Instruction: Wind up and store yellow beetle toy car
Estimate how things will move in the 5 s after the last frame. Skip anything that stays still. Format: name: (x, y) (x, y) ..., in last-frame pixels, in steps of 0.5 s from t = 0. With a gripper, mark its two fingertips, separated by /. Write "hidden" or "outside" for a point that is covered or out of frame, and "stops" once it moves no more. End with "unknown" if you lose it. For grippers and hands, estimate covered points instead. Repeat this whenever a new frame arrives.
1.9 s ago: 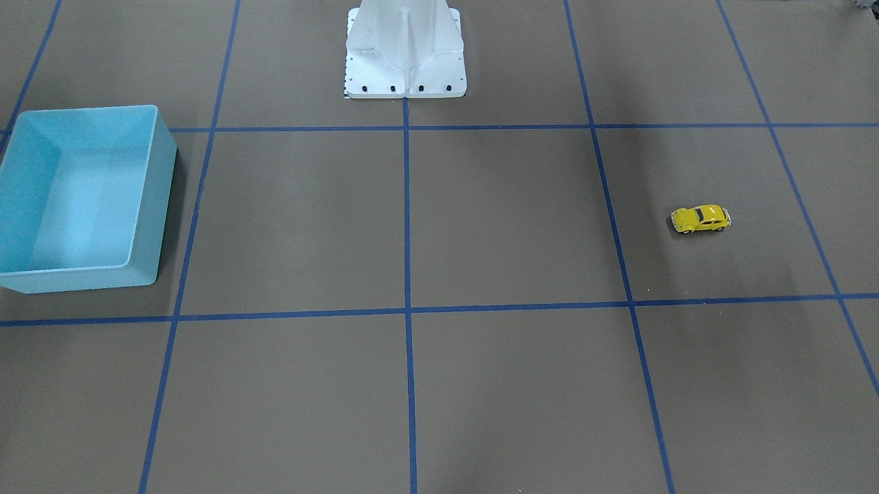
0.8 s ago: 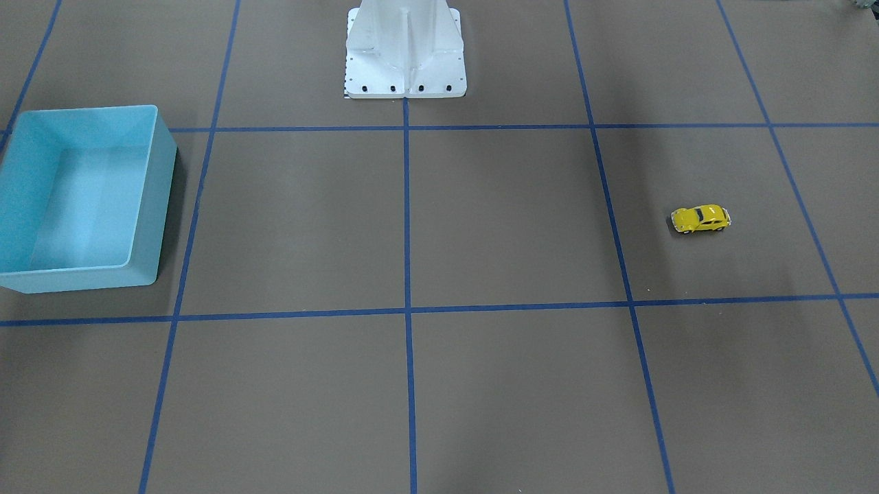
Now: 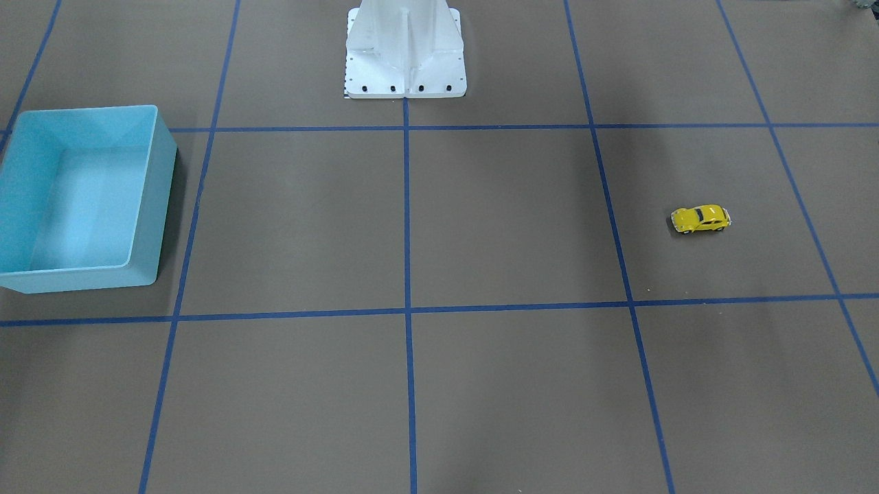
robot's left gripper: outside/(873, 151) (835, 176)/(787, 144) (756, 191)/(721, 149) (718, 204)/(697, 161) (684, 221)/(671, 179) (687, 221)/(675, 180) (690, 226)/(678, 186) (687, 231)/(675, 191) (692, 236)/(680, 196) (692, 237)/(680, 198) (688, 231)/(681, 207)

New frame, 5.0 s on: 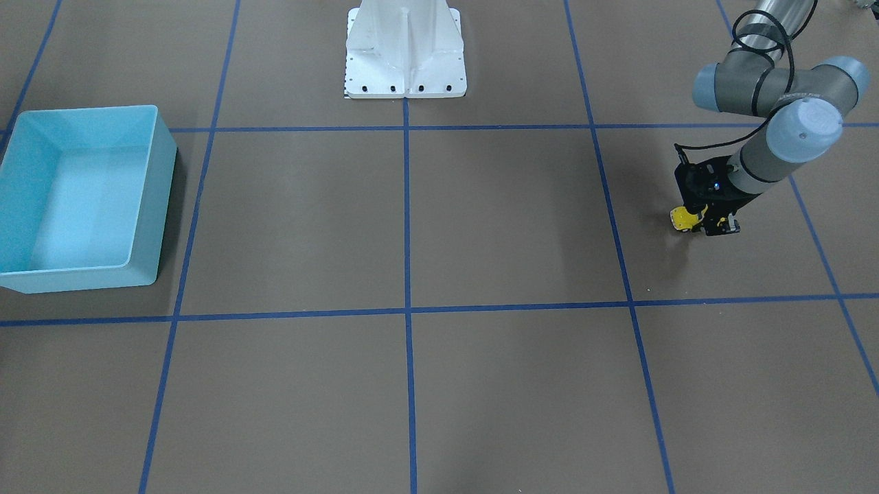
yellow beetle toy car: (699, 217) (689, 213) (678, 210) (671, 207) (672, 207) (674, 207) (677, 206) (679, 205) (679, 204) (683, 204) (687, 205)
robot's left gripper: (689, 231)/(681, 207) (684, 227)/(678, 206) (669, 217)/(664, 196) (661, 214)/(657, 195) (663, 216)/(659, 197) (665, 217)/(661, 198) (667, 215)/(664, 196) (669, 214)/(666, 195) (670, 212)/(668, 193) (674, 212)/(672, 193) (678, 213)/(676, 194)

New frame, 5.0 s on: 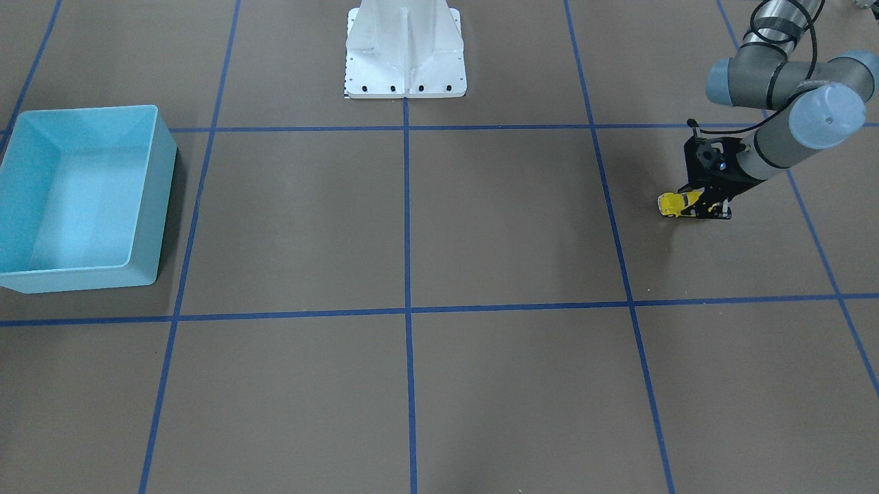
yellow beetle toy car: (687, 204) (694, 205) (702, 206) (709, 207) (714, 209) (719, 210) (677, 206) (629, 202) (522, 191) (414, 180) (370, 176)
robot's left gripper: (677, 213)/(675, 194) (686, 215)/(684, 196) (693, 216)/(691, 197) (701, 218)/(699, 200) (706, 220)/(704, 201) (710, 221)/(708, 203) (717, 226)/(713, 199) (728, 229)/(721, 189) (735, 229)/(727, 188) (748, 230)/(734, 189) (773, 233)/(750, 192)

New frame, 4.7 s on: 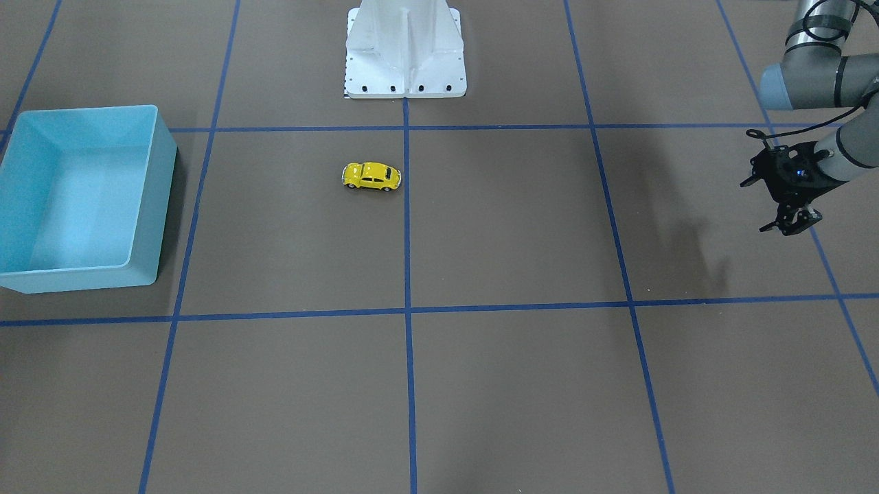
robot's left gripper: (756, 231)/(739, 189) (790, 232)/(760, 192) (842, 216)/(799, 182) outside/(843, 166) outside outside outside outside outside stops
robot's right gripper: outside outside outside (80, 224)/(15, 253) (171, 174)/(120, 211) (254, 122)/(220, 165) (319, 102)/(298, 144) (346, 117)/(331, 155) (356, 128)/(344, 165) (365, 145)/(354, 182) (372, 152)/(362, 189)

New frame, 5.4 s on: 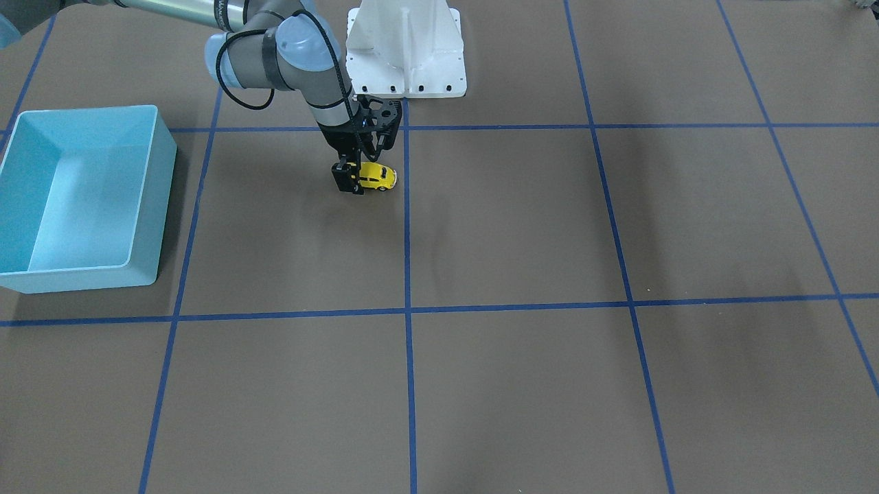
yellow beetle toy car: (367, 176) (351, 175) (335, 174) (319, 173) (221, 176) (120, 179) (72, 184) (86, 191) (96, 193) (101, 195) (103, 200)
robot's right gripper: (371, 154)/(361, 191) (371, 161)/(363, 188) (368, 160)/(363, 179) (327, 160)/(318, 180) (214, 188)/(203, 210) (101, 182)/(90, 205) (62, 172)/(54, 194) (80, 182)/(75, 204) (100, 181)/(98, 202) (101, 181)/(98, 204) (99, 166)/(93, 211)

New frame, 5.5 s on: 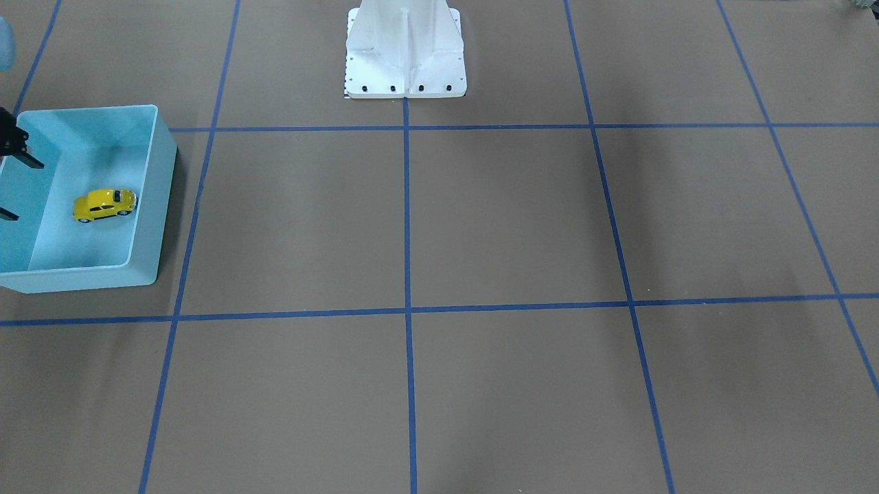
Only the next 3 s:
robot's right gripper: (40, 169)/(18, 217) outside outside outside outside outside outside

